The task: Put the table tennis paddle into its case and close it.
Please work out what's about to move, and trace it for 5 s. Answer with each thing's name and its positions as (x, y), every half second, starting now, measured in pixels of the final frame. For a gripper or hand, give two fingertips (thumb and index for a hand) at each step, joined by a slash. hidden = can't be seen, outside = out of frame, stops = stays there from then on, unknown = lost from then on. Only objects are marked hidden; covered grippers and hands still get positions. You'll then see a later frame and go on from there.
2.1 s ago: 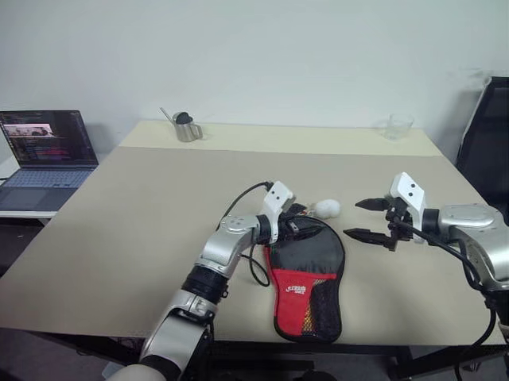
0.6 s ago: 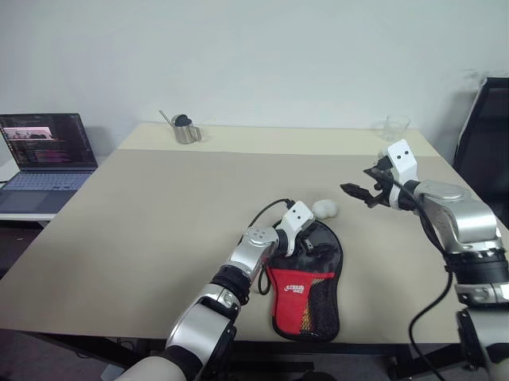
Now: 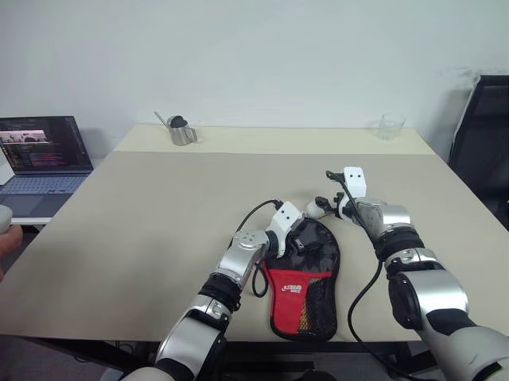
red and black paddle case: (302, 277) (299, 277) (299, 277) (301, 277) (303, 277) (305, 278) (306, 278) (307, 280) (308, 285) (306, 289) (304, 289)
white plush zipper charm: (320, 209) (317, 208) (316, 208) (334, 208) (356, 208) (367, 220) (365, 238) (370, 250) (376, 274) (374, 289) (371, 288)
left gripper: (323, 244)/(318, 239) (320, 244)/(315, 239) (320, 244)/(315, 239) (321, 244)/(317, 239) (322, 244)/(317, 239) (323, 245)/(318, 240) (323, 246)/(318, 241) (325, 247)/(320, 242) (329, 250)/(324, 245) (329, 252)/(324, 248) (326, 253)/(322, 248)
right gripper: (315, 199)/(333, 195) (303, 206)/(319, 198) (309, 206)/(314, 202) (328, 203)/(332, 201) (349, 203)/(354, 201) (359, 216)/(364, 214) (355, 235)/(360, 233) (363, 250)/(367, 247) (369, 278)/(374, 271) (368, 296)/(373, 285) (365, 296)/(370, 282)
hand on the left: (18, 228)/(8, 233) (10, 250)/(2, 247) (11, 245)/(2, 241) (23, 256)/(14, 250) (33, 268)/(23, 262) outside outside outside outside outside outside

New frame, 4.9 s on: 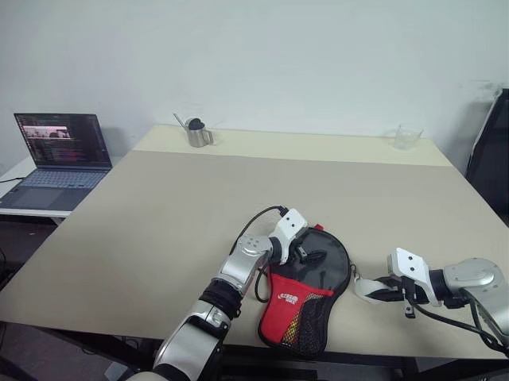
red and black paddle case: (305, 289) (304, 289) (305, 289) (305, 288) (303, 286) (299, 282) (296, 272) (291, 268) (293, 270) stops
white plush zipper charm: (371, 290) (374, 282) (383, 278) (383, 278) (380, 275) (375, 271) (354, 264) (350, 256) (353, 257) (359, 260) (358, 259)
left gripper: (327, 253)/(322, 248) (324, 252)/(320, 248) (313, 240)/(300, 214) (278, 237)/(265, 211) (272, 234)/(258, 208) (272, 233)/(258, 207) (273, 233)/(259, 207) (276, 234)/(262, 208) (280, 232)/(266, 205) (315, 236)/(301, 209) (317, 244)/(302, 220)
right gripper: (365, 296)/(371, 285) (363, 295)/(366, 269) (358, 252)/(366, 224) (331, 246)/(349, 230) (328, 245)/(334, 240) (325, 240)/(329, 236) (316, 227)/(320, 222) (306, 222)/(310, 218) (301, 223)/(316, 204) (358, 226)/(372, 206) (363, 251)/(375, 229)

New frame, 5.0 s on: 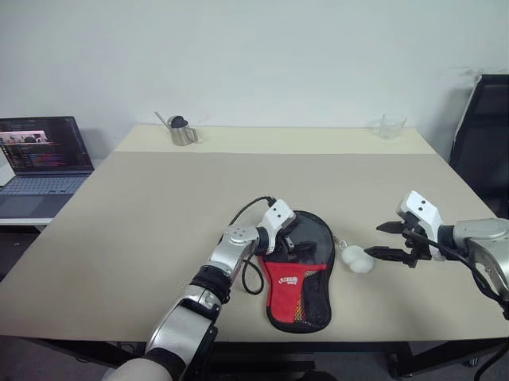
red and black paddle case: (297, 269) (298, 269) (302, 270) (305, 271) (307, 273) (310, 273) (310, 273) (311, 274) stops
white plush zipper charm: (358, 259) (359, 259) (362, 260) (367, 257) (378, 267) (380, 276) (385, 287) (387, 304) (384, 321) (387, 337) (390, 366)
left gripper: (317, 244)/(302, 220) (317, 243)/(301, 220) (321, 240)/(314, 235) (324, 241)/(318, 237) (325, 243)/(320, 238) (328, 244)/(323, 239) stops
right gripper: (363, 251)/(375, 229) (360, 260)/(371, 237) (346, 271)/(357, 248) (351, 264)/(358, 256) (366, 272)/(372, 265) (369, 281)/(375, 273) (374, 293)/(379, 283) (378, 311)/(383, 300) (377, 331)/(379, 318) (385, 345)/(383, 331) (390, 375)/(387, 360)
hand on the left: outside outside outside outside (1, 254)/(6, 266) (3, 248)/(12, 260) (6, 247)/(16, 260) (10, 245)/(21, 259) (10, 243)/(23, 258) (11, 244)/(25, 260) (12, 246)/(25, 262)

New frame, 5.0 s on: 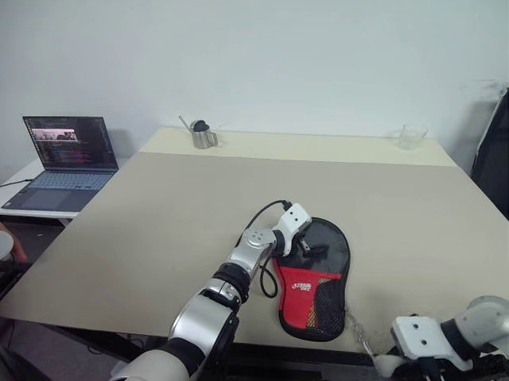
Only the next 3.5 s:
red and black paddle case: (313, 277) (312, 277) (312, 277) (312, 277) (310, 275) (301, 274) (305, 276) (305, 275)
white plush zipper charm: (390, 366) (374, 379) (386, 379) (390, 375) (354, 364) (347, 368) (352, 371) (352, 370)
left gripper: (328, 247)/(324, 242) (328, 247)/(324, 242) (328, 247)/(324, 242) (328, 246)/(324, 241) (327, 245)/(322, 240) (293, 237)/(278, 216) (190, 259)/(171, 233) (185, 262)/(165, 233)
right gripper: (390, 375)/(387, 360) outside outside (384, 379)/(379, 364) (377, 330)/(371, 287) (348, 252)/(358, 228) (371, 238)/(373, 214) (408, 227)/(413, 200)
hand on the left: (12, 246)/(25, 262) (11, 245)/(24, 261) (11, 248)/(23, 264) (8, 251)/(20, 265) (3, 250)/(13, 262) outside outside outside

